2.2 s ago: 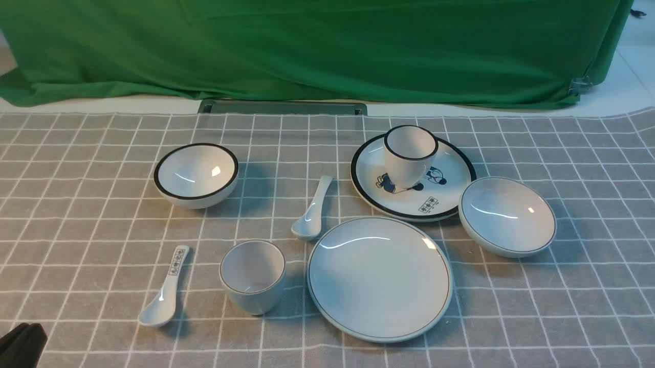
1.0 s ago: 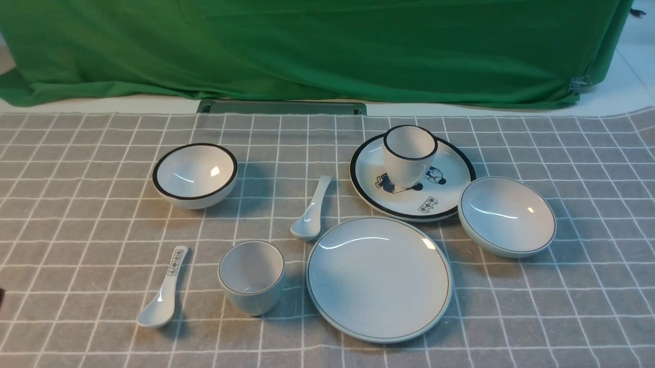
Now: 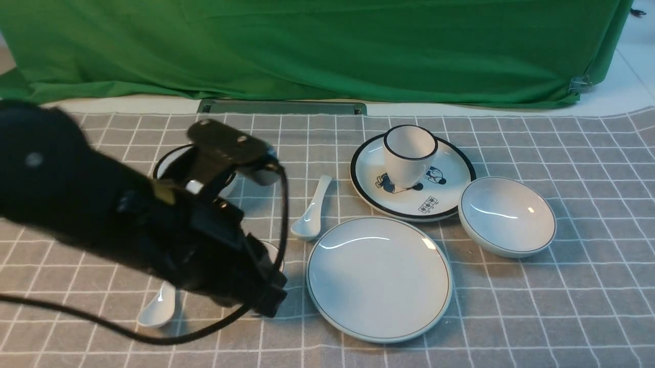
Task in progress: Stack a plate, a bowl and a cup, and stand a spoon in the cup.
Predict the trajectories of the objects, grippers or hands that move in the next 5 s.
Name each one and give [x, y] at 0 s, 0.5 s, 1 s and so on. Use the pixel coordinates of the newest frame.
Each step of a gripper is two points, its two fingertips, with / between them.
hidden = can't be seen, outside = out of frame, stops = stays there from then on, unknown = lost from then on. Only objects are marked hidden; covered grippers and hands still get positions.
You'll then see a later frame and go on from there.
white bowl with thin rim line: [508, 217] [508, 217] [508, 217] [508, 217] [508, 214] [472, 225] [397, 256] [393, 260] stops
robot's left gripper: [263, 290]/[265, 291] [267, 281]/[268, 282] [200, 249]/[202, 250] [123, 264]/[125, 266] [124, 266]/[125, 268] [125, 274]/[126, 276] [124, 282]/[126, 284] [124, 285]/[125, 287] [180, 326]/[181, 328] [241, 272]/[251, 290] [253, 284]/[259, 303]
robot's right gripper: outside outside [545, 229]/[564, 221] [473, 230]/[500, 214] [475, 242]/[487, 231] [406, 233]/[410, 227] [363, 279]/[366, 273] [353, 301]/[368, 277] [408, 238]/[421, 218] [577, 288]/[578, 286] [603, 311]/[606, 308]

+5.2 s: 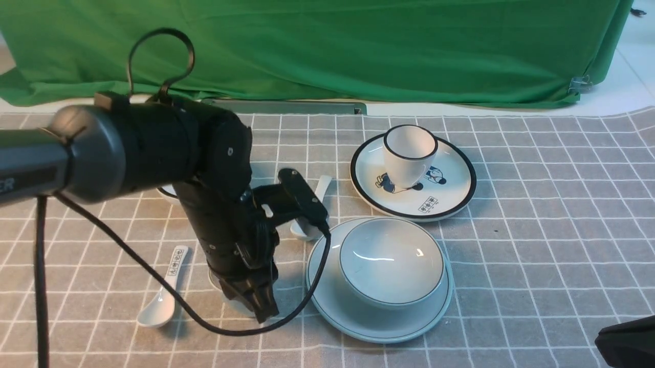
white cup with thin rim line: [241, 279] [294, 267] [347, 255] [390, 245] stops
white ceramic spoon: [312, 211] [312, 211] [312, 211] [312, 211] [312, 211] [312, 211] [319, 200] [331, 181] [343, 163] [371, 165] [403, 156]
robot's left gripper: [251, 296]/[252, 299] [392, 216]/[393, 218] [389, 261]/[389, 263] [394, 257]/[401, 278] [384, 137]/[406, 168] [312, 159]/[328, 170] [309, 180]/[331, 196] [312, 192]/[318, 196] [335, 116]/[342, 120] [382, 138]/[391, 145] [460, 100]/[471, 107]
robot's right gripper: [604, 312]/[606, 308] [619, 312]/[621, 309] [645, 341]/[648, 337] [643, 340]/[648, 335] [630, 316]/[635, 311] [634, 311]/[639, 305] [633, 310]/[639, 304] [634, 311]/[640, 305] [634, 311]/[640, 305] [632, 308]/[638, 302] [625, 299]/[631, 293]

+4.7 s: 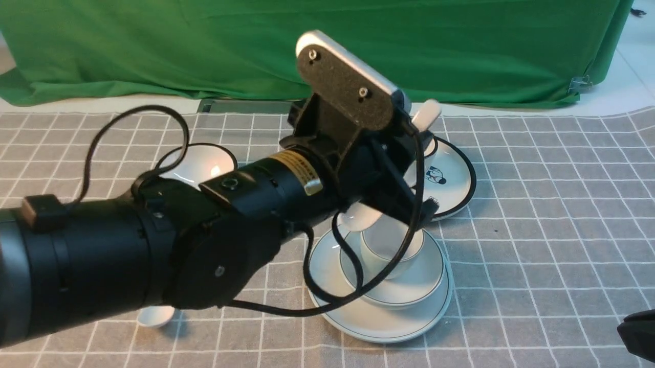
white ceramic spoon: [387, 172] [414, 146] [394, 184] [401, 190] [400, 204] [409, 222] [414, 229] stops
robot's left gripper: [435, 143]/[444, 152] [461, 119]/[472, 127] [435, 174]/[443, 181] [453, 174]/[460, 180] [441, 197]/[448, 203] [436, 193]/[459, 216] [364, 174]/[373, 182] [162, 220]/[163, 221] [153, 319]/[154, 320] [160, 360]/[161, 361] [162, 359]/[163, 360]
robot's right gripper: [626, 301]/[632, 295] [626, 301]/[632, 295] [623, 299]/[629, 293] [623, 298]/[629, 293] [622, 298]/[629, 293] [622, 298]/[629, 293] [641, 243]/[647, 237] outside outside outside outside

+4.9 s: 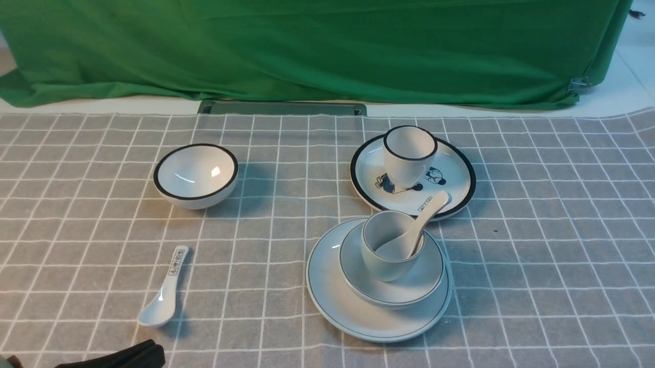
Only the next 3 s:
robot's left gripper: [162, 359]/[162, 360] [162, 359]/[163, 360] [161, 359]/[163, 360] [12, 274]/[14, 274] [8, 295]/[15, 295] [40, 336]/[47, 336] [39, 336]/[48, 336]

